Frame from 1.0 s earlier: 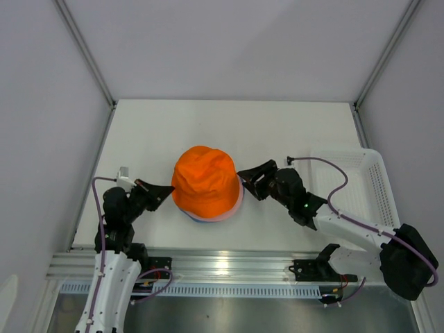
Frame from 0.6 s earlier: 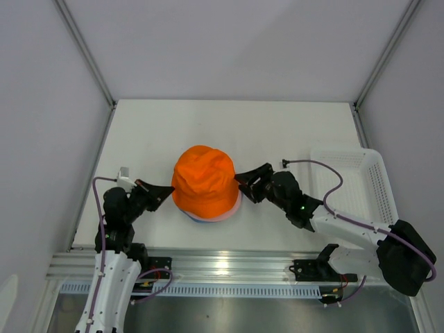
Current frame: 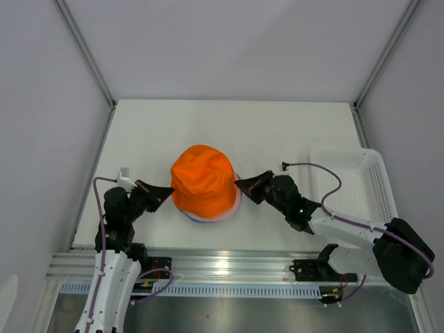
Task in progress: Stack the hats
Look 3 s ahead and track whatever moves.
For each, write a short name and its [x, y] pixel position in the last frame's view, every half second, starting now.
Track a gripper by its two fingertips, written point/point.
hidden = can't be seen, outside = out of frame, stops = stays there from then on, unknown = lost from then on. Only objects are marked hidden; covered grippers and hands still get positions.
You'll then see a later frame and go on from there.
robot's left gripper: [172, 189]/[172, 189] [173, 192]/[173, 192] [175, 194]/[175, 194] [166, 195]/[172, 191] [136, 164]/[159, 157] [125, 142]/[152, 142] [124, 144]/[151, 144]
robot's right gripper: [236, 182]/[236, 182] [242, 186]/[242, 186] [237, 188]/[237, 188] [238, 189]/[250, 196] [267, 145]/[287, 155] [301, 125]/[327, 130] [300, 126]/[325, 129]

